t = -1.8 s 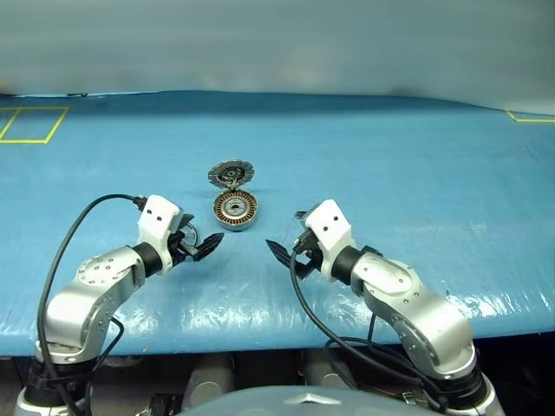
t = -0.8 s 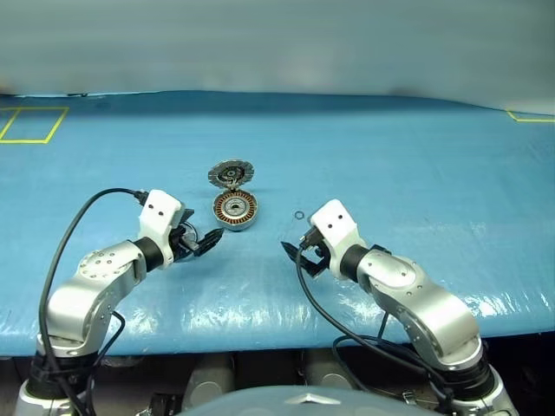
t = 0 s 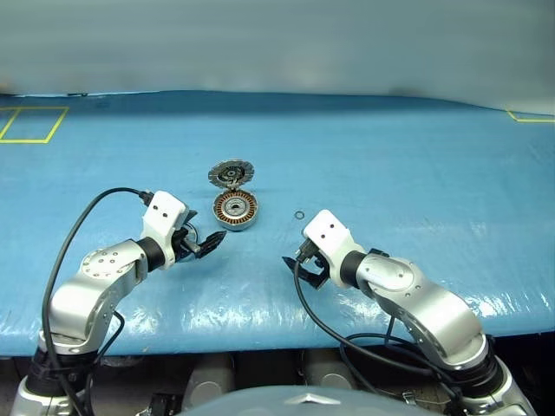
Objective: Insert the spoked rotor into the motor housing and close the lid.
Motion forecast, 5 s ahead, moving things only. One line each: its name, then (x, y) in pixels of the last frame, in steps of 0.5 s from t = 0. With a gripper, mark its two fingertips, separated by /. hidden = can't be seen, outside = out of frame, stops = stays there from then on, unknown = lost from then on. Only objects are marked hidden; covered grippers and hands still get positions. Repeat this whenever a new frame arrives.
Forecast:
motor housing with copper coils: (235, 210) (235, 210) (235, 210) (235, 210) (236, 212) (239, 219) (246, 235) (250, 244) stops
round metal motor lid: (231, 174) (231, 174) (231, 174) (231, 174) (232, 176) (238, 182) (249, 198) (252, 206) stops
left gripper: (198, 212)/(226, 231) (193, 221)/(223, 243) (186, 234)/(216, 256) (181, 236)/(213, 257) (178, 233)/(210, 255) (175, 231)/(209, 253) (177, 229)/(211, 251) (181, 228)/(214, 249) (188, 228)/(219, 251) (198, 229)/(227, 255) (202, 230)/(230, 257)
right gripper: (282, 257)/(308, 231) (261, 244)/(276, 211) (242, 245)/(249, 201) (231, 241)/(239, 197) (228, 237)/(235, 199) (231, 236)/(237, 212) (238, 250)/(244, 231) (240, 264)/(250, 229) (252, 255)/(269, 220) (275, 233)/(300, 217) (284, 223)/(309, 216)

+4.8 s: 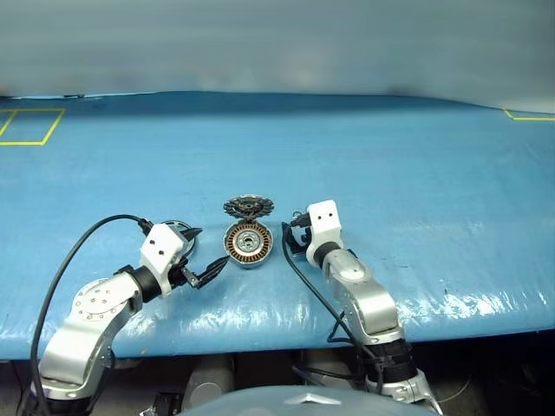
small metal washer: (299, 215) hidden hidden hidden (268, 231) hidden hidden hidden hidden hidden hidden
right gripper: (282, 222)/(311, 214) (287, 224)/(305, 218) (293, 226)/(299, 223) (288, 241)/(291, 237) (260, 235)/(262, 232) (243, 239)/(246, 236) (242, 240)/(245, 237) (242, 240)/(245, 238) (239, 242)/(247, 236) (238, 239)/(248, 233) (240, 240)/(242, 237)

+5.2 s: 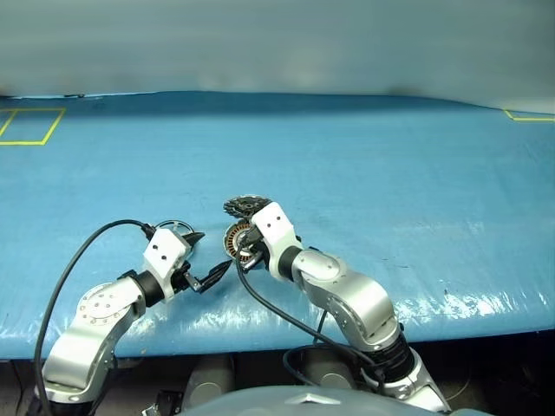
left gripper: (205, 234)/(232, 260) (205, 235)/(232, 261) (205, 235)/(232, 261) (200, 232)/(228, 257) (184, 231)/(209, 254) (168, 230)/(190, 250) (157, 234)/(180, 251) (157, 234)/(181, 248) (158, 236)/(181, 250) (160, 240)/(178, 252) (162, 240)/(176, 248)

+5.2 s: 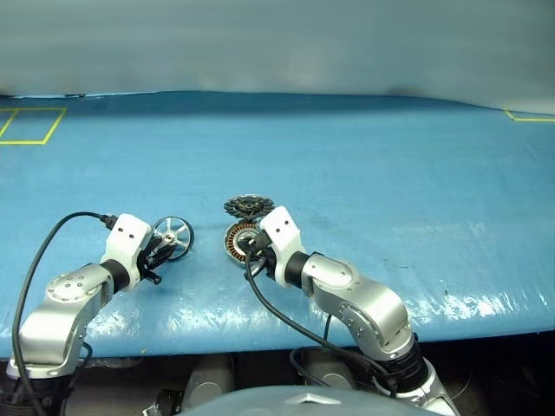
spoked metal rotor: (172, 238) (191, 224) (222, 233) (244, 237) (247, 237) (248, 233) (247, 235) (246, 236) (249, 239) stops
left gripper: (162, 238)/(175, 246) (179, 221)/(192, 232) (213, 227)/(221, 243) (237, 228)/(243, 246) (240, 228)/(245, 246) (240, 226)/(245, 243) (239, 227)/(244, 245) (238, 227)/(243, 246) (240, 221)/(244, 252) (242, 220)/(244, 254) (238, 237)/(239, 245)
right gripper: (238, 243)/(240, 240) (257, 254)/(258, 250) (268, 252)/(270, 249) (275, 252)/(278, 250) (277, 253)/(280, 250) (277, 250)/(280, 248) (277, 249)/(279, 247) (277, 248)/(280, 246) (279, 245)/(281, 243) (281, 243)/(283, 240) (282, 239)/(285, 237)

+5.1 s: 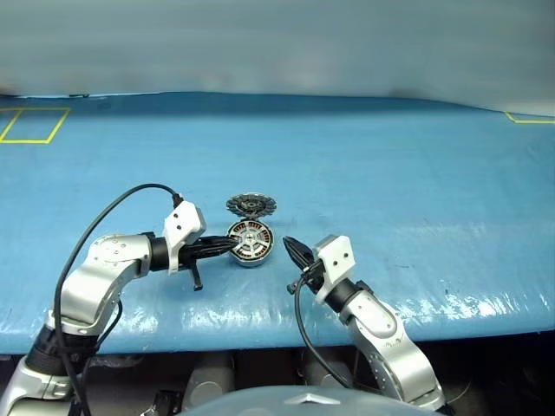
round metal motor lid: (249, 206) (249, 206) (249, 206) (249, 206) (249, 206) (249, 206) (249, 212) (248, 225) (247, 238) stops
left gripper: (238, 240)/(238, 244) (234, 241)/(236, 244) (225, 252)/(228, 254) (224, 253)/(225, 255) (223, 251)/(225, 253) (222, 256)/(224, 258) (224, 267)/(226, 270) (219, 271)/(221, 274) (214, 275)/(215, 278) (208, 272)/(210, 275) (205, 269)/(207, 271)
right gripper: (283, 238)/(285, 236) (269, 225)/(271, 223) (246, 230)/(249, 227) (240, 235)/(243, 233) (239, 237)/(242, 235) (263, 213)/(266, 210) (283, 190)/(285, 187) (258, 220)/(259, 217) (232, 250)/(233, 247) (229, 241)/(230, 239) (232, 242)/(235, 240)

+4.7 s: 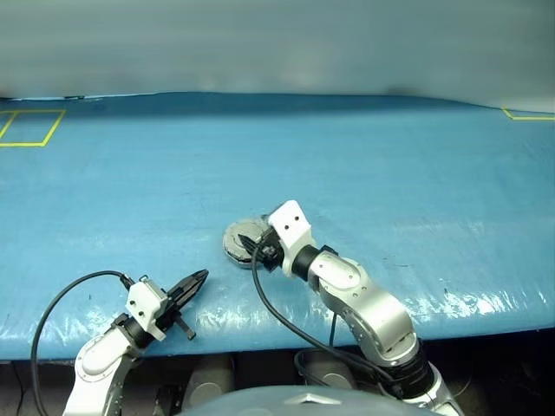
right gripper: (238, 237)/(239, 234) (229, 246)/(231, 243) (229, 246)/(231, 243) (226, 245)/(228, 242) (225, 249)/(238, 234) (228, 250)/(246, 227) stops

